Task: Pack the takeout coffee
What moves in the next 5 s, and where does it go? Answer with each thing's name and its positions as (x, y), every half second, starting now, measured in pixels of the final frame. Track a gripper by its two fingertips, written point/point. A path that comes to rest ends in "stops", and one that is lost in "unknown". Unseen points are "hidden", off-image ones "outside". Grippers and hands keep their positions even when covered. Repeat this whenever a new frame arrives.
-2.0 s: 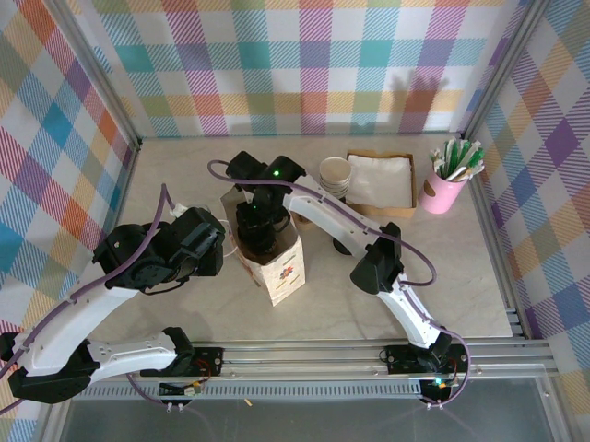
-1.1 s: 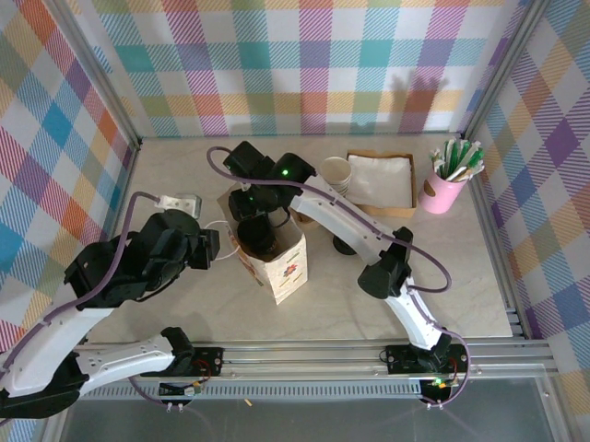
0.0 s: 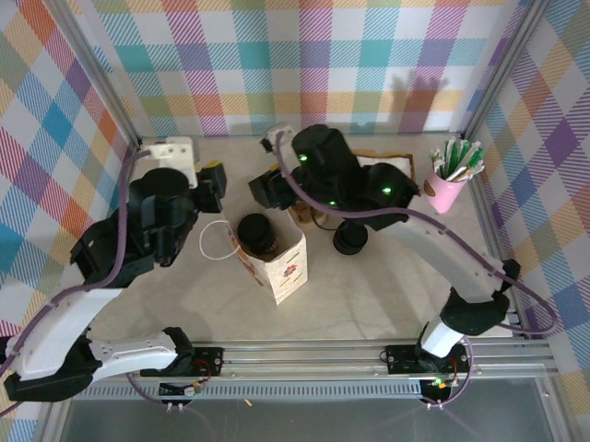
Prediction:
robot's left gripper: (198, 163)/(218, 163) (304, 151)/(321, 154) (353, 157)/(369, 161) (356, 162)/(373, 169) (356, 158)/(373, 167) (348, 167)/(365, 176) (344, 163)/(361, 171) (343, 164)/(360, 172) stops
robot's right gripper: (254, 181)/(271, 170) (404, 146)/(426, 146) (454, 162)/(474, 168) (467, 162)/(485, 169) (460, 168)/(478, 175) (461, 165)/(470, 169) (454, 164)/(468, 168) (454, 162)/(468, 166) (452, 165)/(468, 170) (454, 168)/(469, 173) (454, 171)/(464, 174)

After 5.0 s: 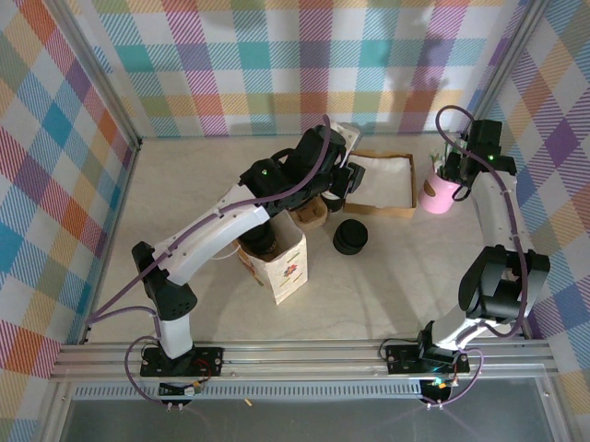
white wrapped straw: hidden hidden hidden (453, 161) (452, 152) (378, 131) (275, 177) (278, 218) (280, 233) (281, 240) (283, 242)
robot's left gripper: (339, 161)/(357, 170) (337, 160)/(356, 169) (335, 159)/(353, 168) (316, 154)/(337, 161) (306, 142)/(327, 146) (269, 137)/(292, 139) (200, 158)/(221, 155) (189, 191)/(208, 192) (219, 204)/(236, 208) (221, 210)/(238, 214) (226, 214)/(242, 217)
robot's right gripper: (454, 171)/(464, 174) (455, 167)/(464, 170) (457, 164)/(458, 164) (471, 140)/(471, 140) (481, 136)/(481, 136) (417, 118)/(418, 118) (306, 150)/(306, 149) (290, 191)/(291, 190) (287, 205)/(287, 204) (281, 213)/(282, 212) (277, 218)/(280, 215)

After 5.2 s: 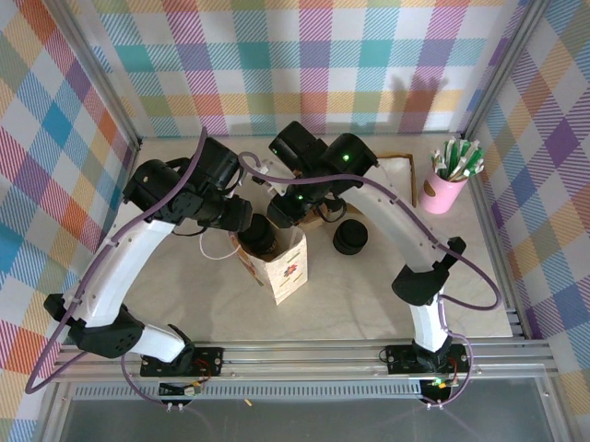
white wrapped straw: (285, 243) (281, 240) (273, 235) stops
robot's left gripper: (226, 214)/(242, 217) (227, 214)/(243, 217) (226, 214)/(242, 217) (226, 211)/(242, 214) (233, 192)/(249, 195) (252, 168)/(269, 171) (274, 151)/(291, 153) (299, 141)/(317, 144) (297, 140)/(316, 143) (293, 138)/(313, 141) (289, 134)/(309, 137)
robot's right gripper: (275, 220)/(280, 214) (271, 222)/(283, 210) (267, 214)/(285, 196) (276, 189)/(297, 173) (352, 134)/(376, 135) (384, 135)/(407, 143) (385, 141)/(407, 148) (378, 160)/(397, 165) (371, 176)/(391, 181) stops

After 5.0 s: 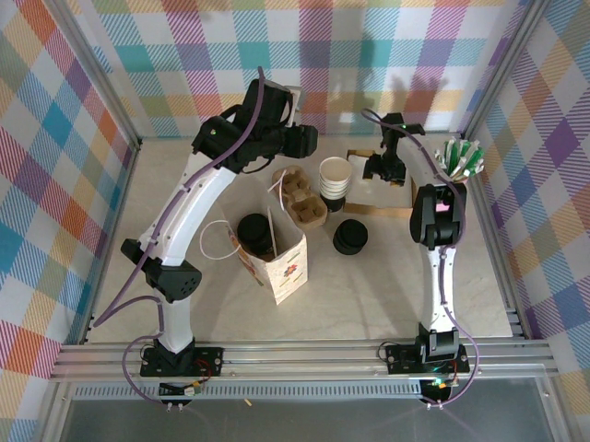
white paper napkin: (379, 181) (379, 181) (379, 181) (379, 181) (379, 181) (379, 181) (379, 181) (379, 176) (377, 136) (364, 87) (345, 45)
robot's left gripper: (289, 134)/(310, 138) (289, 135)/(310, 138) (289, 135)/(310, 138) (288, 135)/(309, 139) (287, 137)/(308, 140) (285, 136)/(307, 140) (282, 140)/(303, 144) (281, 140)/(303, 143) (282, 133)/(304, 134) (316, 135)/(333, 127) (341, 108)/(350, 106)
robot's right gripper: (370, 180)/(390, 184) (373, 185)/(384, 186) (371, 184)/(388, 187) (378, 188)/(381, 188) (370, 183)/(392, 185) (378, 189)/(382, 189) (379, 187)/(382, 187) (382, 179)/(383, 179) (384, 150)/(385, 150) (370, 71)/(371, 71) (346, 54)/(346, 54)

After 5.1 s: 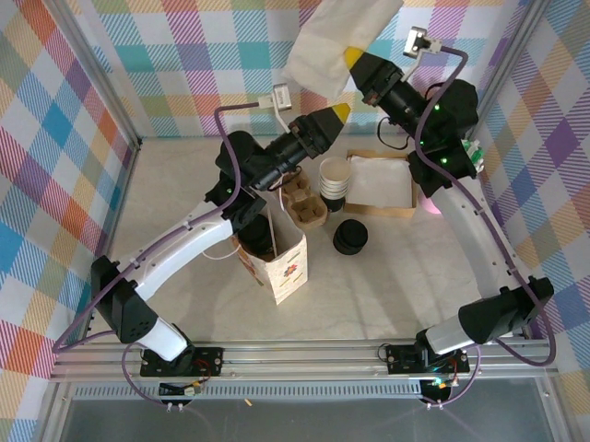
white paper napkin: (341, 37) (354, 29) (351, 33) (347, 38) (341, 44) (329, 54) (307, 66) (303, 96) (300, 111) (280, 147) (257, 198)
robot's left gripper: (338, 108)/(347, 106) (333, 95)/(339, 97) (329, 86)/(335, 91) (321, 92)/(322, 93) (319, 93)/(326, 98) (316, 102)/(316, 103) (305, 118)/(305, 118) (318, 155)/(318, 155) (296, 174)/(298, 176) (174, 193)/(191, 205) (158, 192)/(185, 198)
robot's right gripper: (349, 52)/(349, 52) (361, 40)/(361, 40) (355, 51)/(355, 51) (355, 57)/(355, 57) (345, 62)/(345, 62) (334, 76)/(333, 76) (327, 87)/(324, 89) (314, 116)/(310, 120) (315, 129)/(315, 129) (311, 152)/(311, 152) (269, 208)/(269, 208)

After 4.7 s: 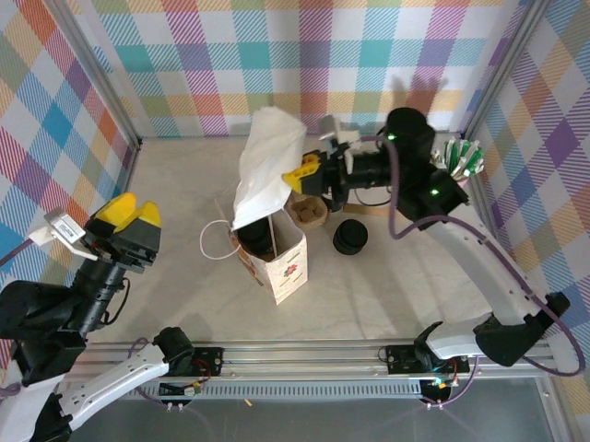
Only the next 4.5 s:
white paper napkin: (267, 167) (251, 219) (251, 208) (254, 205) (259, 217) (265, 238) (274, 254) stops
robot's left gripper: (137, 193)/(157, 202) (163, 192)/(190, 198) (167, 190)/(194, 196) (179, 187)/(206, 192) (184, 188)/(210, 192) (189, 191)/(215, 195) (189, 191)/(215, 195) (236, 166)/(267, 175) (304, 143)/(334, 156) (263, 170)/(292, 182)
robot's right gripper: (286, 176)/(286, 175) (270, 224)/(270, 223) (270, 209)/(270, 209) (272, 204)/(273, 204) (280, 227)/(280, 226) (283, 248)/(282, 230) (280, 242)/(279, 221) (335, 146)/(356, 136) (374, 159)/(398, 163) (377, 177)/(404, 180)

